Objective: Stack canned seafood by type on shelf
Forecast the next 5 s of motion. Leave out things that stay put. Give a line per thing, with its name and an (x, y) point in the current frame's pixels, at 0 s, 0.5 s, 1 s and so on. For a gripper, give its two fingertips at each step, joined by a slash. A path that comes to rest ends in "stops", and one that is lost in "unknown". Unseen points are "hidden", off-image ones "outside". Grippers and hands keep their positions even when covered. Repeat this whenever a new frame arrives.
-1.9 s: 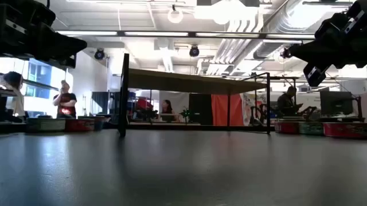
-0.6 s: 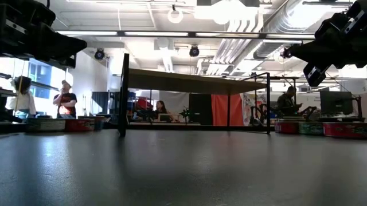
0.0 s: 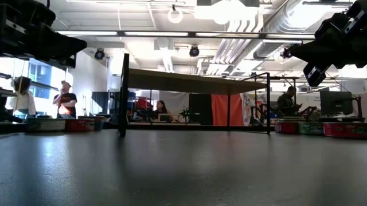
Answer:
left gripper: (87, 44)/(75, 68) (87, 44)/(75, 68) (87, 44)/(75, 68) (87, 44)/(75, 68) (87, 44)/(75, 68) (87, 44)/(75, 68) (87, 44)/(75, 68) (87, 44)/(75, 68) (105, 38)/(90, 63) (152, 23)/(129, 51) (199, 8)/(168, 40)
right gripper: (289, 50)/(312, 86) (289, 50)/(312, 86) (289, 50)/(312, 86) (302, 16)/(307, 49) (328, 22)/(331, 37) outside outside outside (303, 112)/(311, 112) (306, 88)/(321, 89) (309, 65)/(331, 66)

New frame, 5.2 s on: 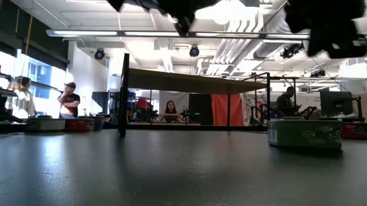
green albacore tuna can: (304, 134) (306, 134) (307, 134) (305, 133) (301, 119) (346, 113) (355, 111) (364, 109) (359, 111) (350, 112) (348, 121)
left gripper: (218, 2)/(183, 35) (245, 47)/(221, 69) (272, 93)/(259, 103) (286, 120)/(280, 123) (277, 119)/(271, 122) (249, 139)/(246, 140) (205, 140)/(202, 140) (161, 140)/(158, 141) (150, 113)/(166, 102) (135, 59)/(156, 66) (182, 38)/(176, 57)
right gripper: (310, 55)/(335, 57) (324, 84)/(341, 83) (337, 113)/(346, 110) (342, 128)/(348, 125) (330, 101)/(344, 109) (288, 50)/(324, 55) outside outside (326, 5)/(366, 37) (325, 66)/(361, 74) (336, 66)/(362, 69)

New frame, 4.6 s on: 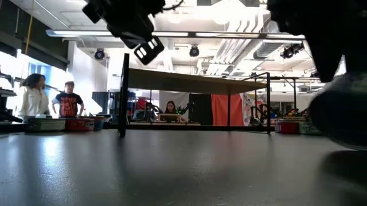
green albacore tuna can: (348, 112) (348, 124) (348, 136) (345, 136) (343, 136) (330, 123) (301, 114) (271, 113) (244, 111) (237, 110) (229, 71)
left gripper: (131, 48)/(153, 59) (194, 36)/(182, 56) (257, 24)/(211, 54) (288, 63)/(257, 82) (318, 103)/(303, 111) (311, 132)/(305, 134) (262, 131)/(258, 133) (206, 84)/(190, 87) (153, 16)/(116, 22) outside outside
right gripper: (325, 82)/(360, 83) (339, 62)/(362, 66) (353, 43)/(364, 49) (358, 77)/(365, 79) (364, 112)/(366, 109) (356, 95)/(365, 91) (330, 40)/(352, 42) (311, 39)/(316, 40) (301, 77)/(270, 70) (268, 114)/(236, 99) (237, 71)/(221, 61)

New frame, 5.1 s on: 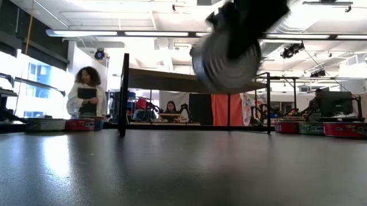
green albacore tuna can: (227, 61) (233, 35) (229, 57) (226, 75) (226, 76) (228, 77) stops
left gripper: outside outside outside outside outside outside outside outside outside (23, 17)/(46, 15) (3, 26)/(17, 16)
right gripper: (231, 59)/(218, 50) (237, 33)/(237, 35) (231, 57)/(233, 59) (227, 77)/(230, 77) (227, 78)/(230, 78) (230, 79)/(233, 79) (230, 71)/(232, 71) (224, 53)/(225, 54) (218, 55)/(226, 47) (286, 60)/(272, 55) (283, 29)/(307, 51)

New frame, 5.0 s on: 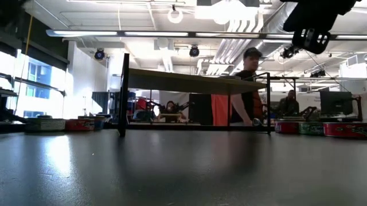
green pull-tab can: hidden hidden hidden (174, 136) (201, 136) (228, 136) (249, 134) (242, 132) (238, 135) (237, 134) (234, 132)
left gripper: (3, 26)/(17, 16) (62, 57)/(68, 51) (120, 88)/(120, 85) (179, 119)/(171, 120) (190, 122)/(183, 124) (201, 126)/(196, 128) (210, 126)/(206, 128) (213, 107)/(208, 110) (210, 102)/(206, 105) (206, 119)/(201, 121) (212, 118)/(207, 122)
right gripper: (283, 29)/(307, 51) (280, 29)/(306, 51) (276, 29)/(306, 51) (272, 29)/(305, 50) (280, 68)/(304, 80) (287, 107)/(303, 109) (291, 138)/(299, 133) (282, 140)/(290, 134) (278, 139)/(287, 134) (276, 134)/(285, 130) (272, 126)/(283, 123)

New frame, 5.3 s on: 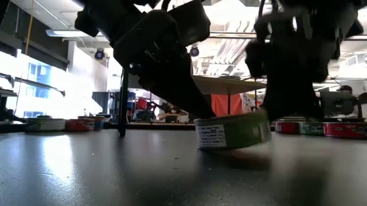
green pull-tab can: (233, 130) (232, 113) (232, 113) (232, 113) (234, 112) (236, 112) (239, 112) (248, 111) (255, 110) (260, 110) (260, 110)
left gripper: (216, 118)/(211, 122) (213, 130)/(209, 132) (181, 96)/(177, 98) (108, 18)/(105, 19) outside outside outside outside outside (121, 0)/(105, 12) (131, 1)/(105, 12)
right gripper: (270, 121)/(281, 118) (246, 73)/(290, 85) (237, 22)/(267, 50) (218, 36)/(246, 22) (230, 52)/(239, 35) (250, 69)/(236, 58) (270, 86)/(232, 82) (266, 77)/(232, 41) (238, 69)/(256, 66) (228, 75)/(271, 87) (242, 100)/(274, 103)

